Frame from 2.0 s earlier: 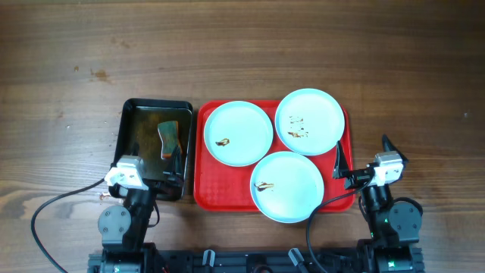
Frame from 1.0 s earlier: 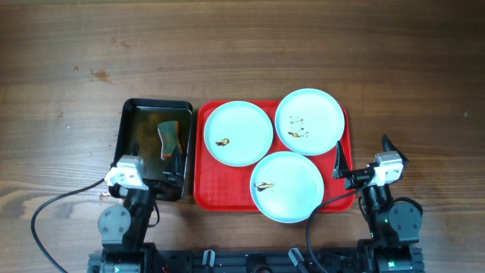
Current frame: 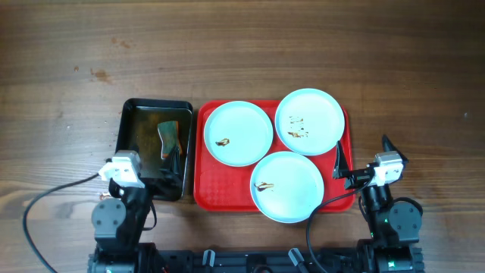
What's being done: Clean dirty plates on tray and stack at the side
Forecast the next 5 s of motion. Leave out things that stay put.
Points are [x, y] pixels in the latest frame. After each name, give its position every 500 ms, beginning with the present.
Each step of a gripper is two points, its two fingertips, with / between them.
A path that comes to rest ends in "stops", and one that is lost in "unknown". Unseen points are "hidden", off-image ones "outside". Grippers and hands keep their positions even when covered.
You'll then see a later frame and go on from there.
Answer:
green and orange sponge: [169, 140] [169, 140] [169, 140] [169, 140] [169, 140] [169, 140] [169, 141] [167, 148] [166, 151] stops
robot's left gripper: [135, 147]/[173, 149] [143, 141]/[180, 137] [155, 160]/[189, 151] [142, 162]/[171, 150] [153, 152]/[181, 141] [161, 150]/[183, 142] [174, 150]/[174, 150] [166, 162]/[166, 162] [150, 168]/[178, 155] [157, 141]/[185, 135] [156, 140]/[184, 135]

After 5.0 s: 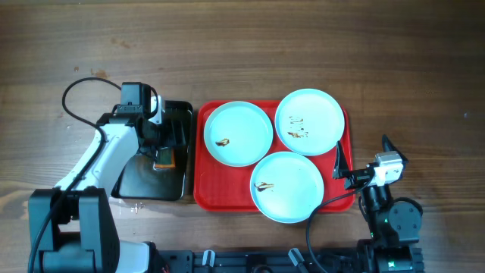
robot's left gripper: [156, 140]/[184, 135] [152, 138]/[178, 133] [159, 141]/[174, 138] [156, 140]/[178, 133] [155, 153]/[183, 144] [156, 144]/[182, 138] [156, 146]/[180, 140] [160, 146]/[176, 142] [167, 148]/[168, 147] stops

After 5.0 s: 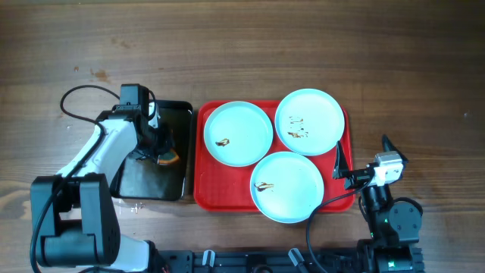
green and orange sponge: [164, 149] [160, 147] [158, 148] [160, 152] [157, 147] [155, 146] [155, 146] [157, 145] [181, 136] [218, 124] [246, 118]
robot's left gripper: [166, 146]/[166, 146] [161, 137]/[161, 137] [157, 147]/[157, 147] [162, 155]/[162, 154] [153, 146]/[153, 145] [153, 147]/[153, 147] [153, 147]/[153, 147] [154, 147]/[154, 147] [180, 133]/[180, 133] [221, 120]/[221, 120] [248, 117]/[248, 117]
robot's right gripper: [339, 143]/[381, 136] [339, 143]/[381, 136] [339, 143]/[381, 136] [339, 143]/[381, 136] [345, 137]/[384, 132] [327, 157]/[362, 143] [313, 194]/[332, 205] [303, 176]/[330, 191] [303, 169]/[332, 178] [297, 171]/[323, 174] [298, 172]/[324, 176]

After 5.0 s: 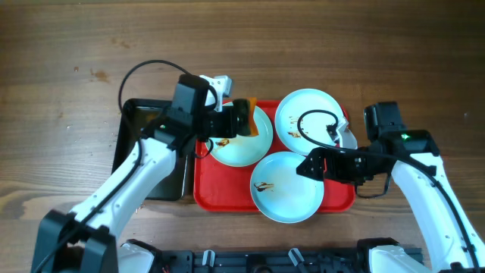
green and orange sponge: [246, 118] [240, 133] [236, 133] [230, 132] [228, 133] [227, 134] [226, 134] [227, 134] [232, 131] [232, 138] [224, 131]
robot's left gripper: [248, 117]/[248, 117] [242, 133]/[242, 133] [238, 132]/[238, 132] [231, 132]/[231, 132] [229, 132]/[229, 132] [228, 133]/[228, 133] [228, 134]/[228, 134] [228, 135]/[228, 135] [232, 129]/[232, 129] [236, 140]/[236, 140] [216, 133]/[216, 133]
robot's right gripper: [298, 172]/[324, 176] [310, 153]/[342, 159] [266, 135]/[279, 136] [268, 139]/[283, 146] [258, 142]/[271, 148] [261, 142]/[274, 149] [264, 143]/[271, 147] [268, 148]/[268, 148] stops

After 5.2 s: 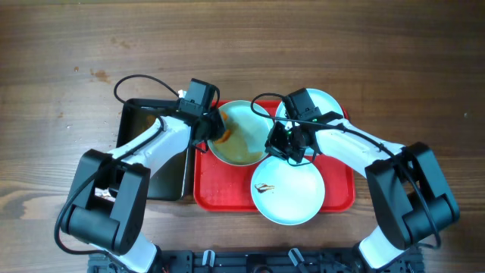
green and orange sponge: [221, 127] [225, 130] [229, 132] [232, 128] [234, 123] [232, 126] [218, 126] [233, 133] [243, 137] [249, 140] [241, 140]
robot's left gripper: [216, 124]/[216, 124] [239, 116]/[239, 116] [247, 134]/[247, 134] [226, 128]/[226, 128] [236, 124]/[236, 124] [233, 128]/[233, 128] [214, 126]/[214, 126] [233, 129]/[233, 129] [253, 134]/[253, 134] [251, 141]/[251, 141] [239, 140]/[239, 140]

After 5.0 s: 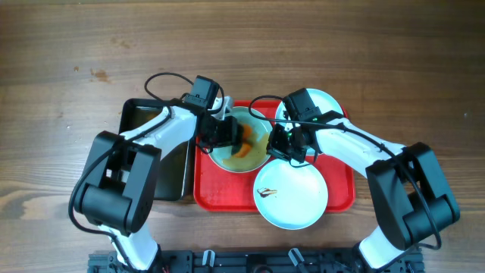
green and orange sponge: [241, 140] [232, 134] [223, 128] [214, 117] [197, 111] [183, 108] [179, 106] [177, 106] [179, 108] [181, 109] [183, 110]
light blue plate with sauce smear: [240, 140] [239, 140] [238, 140] [238, 140] [238, 141] [242, 140] [252, 137] [256, 132] [253, 122] [250, 111] [248, 105]
robot's left gripper: [239, 140]/[239, 140] [218, 130]/[218, 130] [212, 131]/[212, 131] [209, 104]/[209, 104] [206, 111]/[206, 111] [174, 105]/[174, 104] [174, 103]/[174, 103] [174, 103]/[174, 103] [175, 110]/[175, 110] [180, 109]/[180, 109] [183, 108]/[183, 108]
robot's right gripper: [269, 153]/[270, 153] [269, 153]/[270, 153] [268, 154]/[268, 154] [269, 154]/[269, 154] [269, 154]/[269, 154] [272, 148]/[272, 148] [278, 144]/[278, 144] [299, 128]/[299, 128] [325, 108]/[326, 108] [328, 91]/[328, 91] [283, 105]/[284, 105]

